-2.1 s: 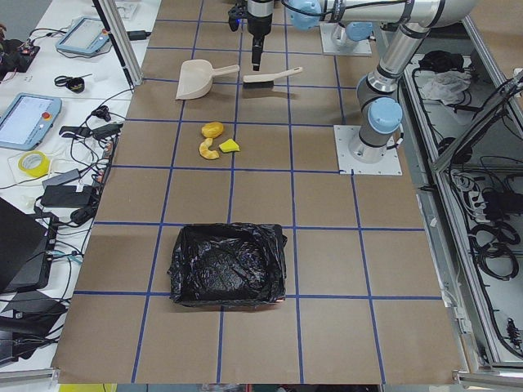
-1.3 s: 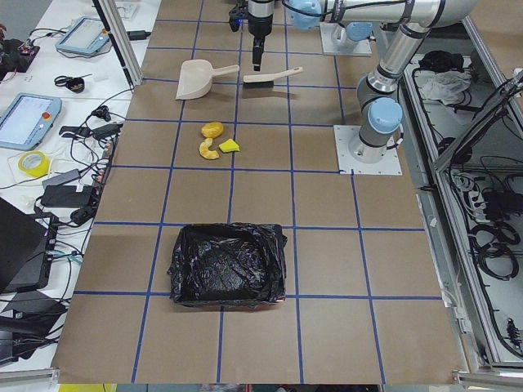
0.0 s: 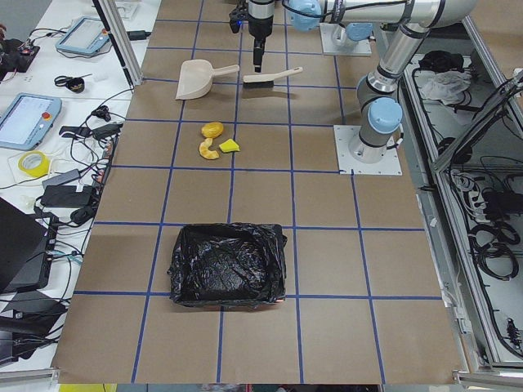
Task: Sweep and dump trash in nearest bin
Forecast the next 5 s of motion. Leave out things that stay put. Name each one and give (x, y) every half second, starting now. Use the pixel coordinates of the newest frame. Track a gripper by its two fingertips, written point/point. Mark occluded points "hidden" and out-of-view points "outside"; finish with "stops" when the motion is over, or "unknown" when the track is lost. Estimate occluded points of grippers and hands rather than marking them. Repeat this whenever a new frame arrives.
beige dustpan: (201, 78) (201, 78) (201, 78) (201, 78) (201, 78) (201, 78) (201, 78) (200, 75) (199, 72) (182, 78) (172, 91)
beige brush with black bristles: (267, 78) (267, 78) (267, 78) (267, 78) (267, 78) (267, 78) (267, 78) (268, 79) (268, 80) (262, 73) (254, 68)
robot's left gripper: (258, 73)/(260, 57) (254, 75)/(256, 58) (234, 77)/(237, 60) (215, 66)/(218, 49) (215, 65)/(218, 49) (219, 71)/(222, 56) (228, 77)/(230, 63) (233, 76)/(234, 69) (232, 73)/(233, 68) (214, 73)/(216, 67) (204, 100)/(207, 94)
robot's right gripper: outside (248, 4)/outside (261, 28)/(259, 17) (274, 47)/(270, 35) (279, 68)/(275, 56) (280, 80)/(276, 68) (283, 83)/(279, 72) (284, 84)/(282, 76) (284, 82)/(283, 78) (281, 77)/(280, 74) (271, 66)/(270, 62)

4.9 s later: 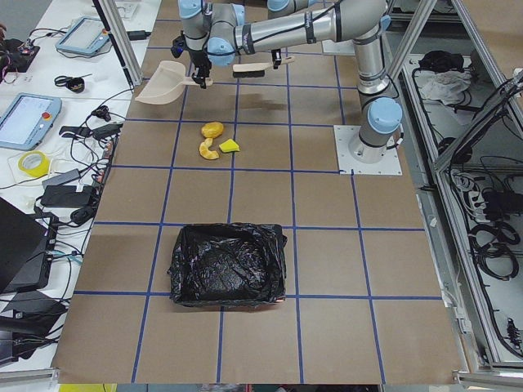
beige dustpan: (168, 82) (182, 113) (197, 144) (208, 169) (212, 174) stops
beige brush with black bristles: (257, 68) (246, 69) (234, 70) (225, 74) (222, 89) (221, 102) (224, 111) (227, 120) (229, 130) (230, 139) (232, 138)
golden oval bread roll: (212, 129) hidden hidden hidden hidden hidden hidden hidden hidden (215, 152) hidden
robot's left gripper: (204, 90)/(207, 84) (207, 136)/(213, 129) (217, 177)/(225, 172) (214, 198)/(224, 196) (210, 206)/(219, 206) (209, 209)/(218, 209) stops
robot's right gripper: (274, 70)/(273, 66) (262, 59)/(262, 55) (250, 65)/(250, 61) (243, 76)/(243, 72) (242, 87)/(243, 83) (237, 108)/(238, 104) (238, 116)/(239, 112) (242, 125)/(243, 121) (241, 136)/(242, 132) (243, 143)/(244, 139) (244, 146)/(245, 143)

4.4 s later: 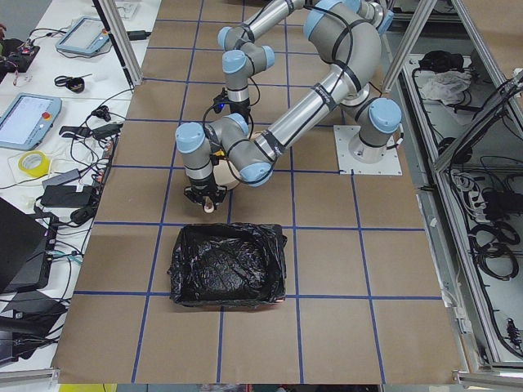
beige dustpan: (214, 176) (214, 176) (214, 176) (214, 175) (212, 168) (210, 162) (202, 155) (199, 165) (199, 186) (219, 212) (239, 239)
beige brush with black bristles: (230, 139) (232, 138) (234, 138) (233, 132) (222, 110) (211, 89) (213, 78) (225, 72) (241, 66) (250, 70) (259, 74)
golden oval bread roll: (215, 152) hidden hidden hidden hidden hidden (190, 137) (189, 152) (188, 177) (206, 206) (225, 236)
curved croissant: hidden hidden hidden hidden hidden hidden (181, 143) (178, 160) (173, 187) (193, 219) (216, 252)
yellow sponge piece: hidden hidden hidden (224, 167) hidden hidden hidden hidden (205, 171) (221, 196) (239, 222)
robot's left gripper: (206, 208)/(215, 208) (206, 208)/(215, 208) (206, 208)/(215, 208) (206, 208)/(215, 208) (205, 203)/(215, 203) (206, 190)/(215, 190) (210, 184)/(219, 183) (213, 191)/(222, 186) (231, 224)/(240, 218) (269, 264)/(277, 255) (297, 278)/(303, 267)
robot's right gripper: (243, 142)/(244, 139) (244, 145)/(246, 142) (244, 152)/(245, 149) (248, 141)/(249, 138) (239, 112)/(241, 109) (228, 91)/(230, 87) (230, 83)/(231, 79) (241, 76)/(242, 72) (258, 72)/(259, 68) (272, 74)/(273, 70) (279, 79)/(279, 76)

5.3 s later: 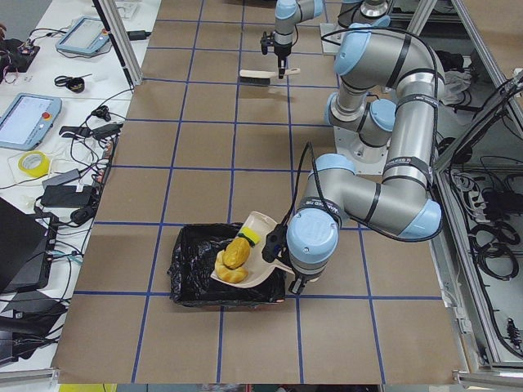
beige dustpan: (250, 254) (251, 262) (252, 271) (227, 239) (195, 196) (163, 153) (155, 125) (154, 101) (161, 85) (176, 77) (192, 69)
golden oval bread roll: (236, 252) (220, 250) (204, 248) stops
curved croissant: (228, 269) (215, 275) (202, 281) (203, 283) (209, 284) (215, 284) stops
yellow sponge piece: (248, 237) (241, 246) (233, 256) (234, 257) (238, 256) stops
robot's left gripper: (303, 280)/(309, 268) (315, 286)/(319, 273) (302, 277)/(307, 265) (282, 263)/(288, 251) (231, 211)/(240, 202) (203, 163)/(210, 155) (193, 126)/(198, 119) (190, 100)/(194, 94) (197, 83)/(199, 77) (214, 75)/(216, 69) (226, 68)/(227, 63)
robot's right gripper: (280, 80)/(280, 76) (282, 81)/(282, 77) (282, 82)/(282, 78) (281, 83)/(280, 74) (278, 82)/(278, 70) (274, 79)/(274, 66) (266, 64)/(265, 50) (254, 35)/(252, 22) (251, 8)/outside outside outside

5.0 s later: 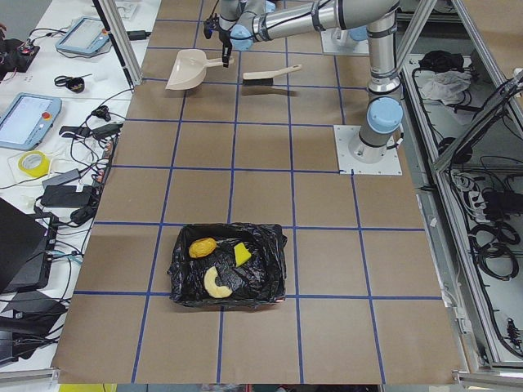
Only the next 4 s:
beige dustpan: (192, 69) (200, 69) (207, 70) stops
robot's left gripper: (226, 68)/(227, 63) (233, 66)/(234, 61) (239, 71)/(240, 66) (241, 71)/(242, 66) (241, 68)/(242, 58) (228, 75)/(228, 59) (217, 85)/(217, 68) (233, 76)/(233, 58) (243, 68)/(242, 51)

